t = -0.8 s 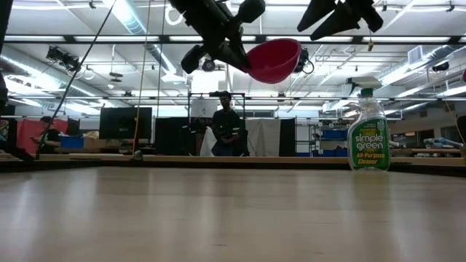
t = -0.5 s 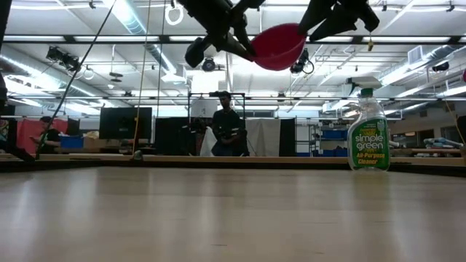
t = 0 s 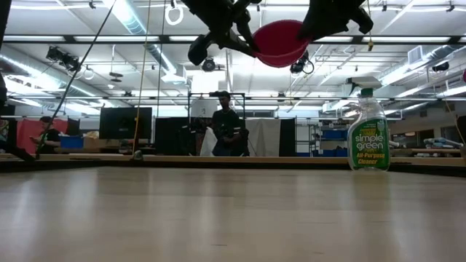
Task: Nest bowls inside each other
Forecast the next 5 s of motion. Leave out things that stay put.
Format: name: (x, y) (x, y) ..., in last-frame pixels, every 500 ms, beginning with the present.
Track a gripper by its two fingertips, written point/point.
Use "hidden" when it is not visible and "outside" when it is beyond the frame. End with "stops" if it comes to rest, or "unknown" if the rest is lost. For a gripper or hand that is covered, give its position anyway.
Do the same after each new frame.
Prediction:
red bowl: (280, 44) (284, 44) (374, 19) hidden hidden hidden hidden hidden hidden hidden hidden
robot's left gripper: (254, 48)/(256, 46) (256, 44)/(267, 32) (261, 25)/outside (237, 38)/(250, 19) (238, 36)/(249, 17) (231, 30)/(242, 11) (174, 30)/(178, 13) (136, 41)/(138, 33) (126, 75)/(126, 75) (128, 99)/(128, 99) (128, 101)/(128, 101)
robot's right gripper: (297, 40)/(302, 42) (298, 45)/(299, 46) (336, 60)/(336, 60) outside outside outside outside (392, 37)/(393, 53) (393, 40)/(394, 54) (393, 60)/(395, 74) (387, 77)/(389, 92)

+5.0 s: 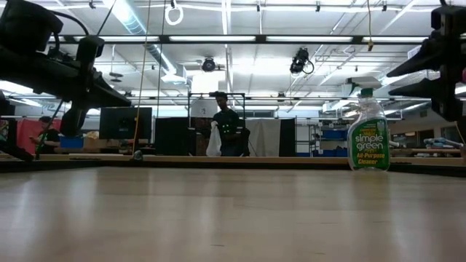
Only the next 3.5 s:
robot's right gripper: (387, 77)/(389, 92) (385, 79)/(386, 93) (387, 83)/(383, 90) (399, 79)/(389, 84) stops

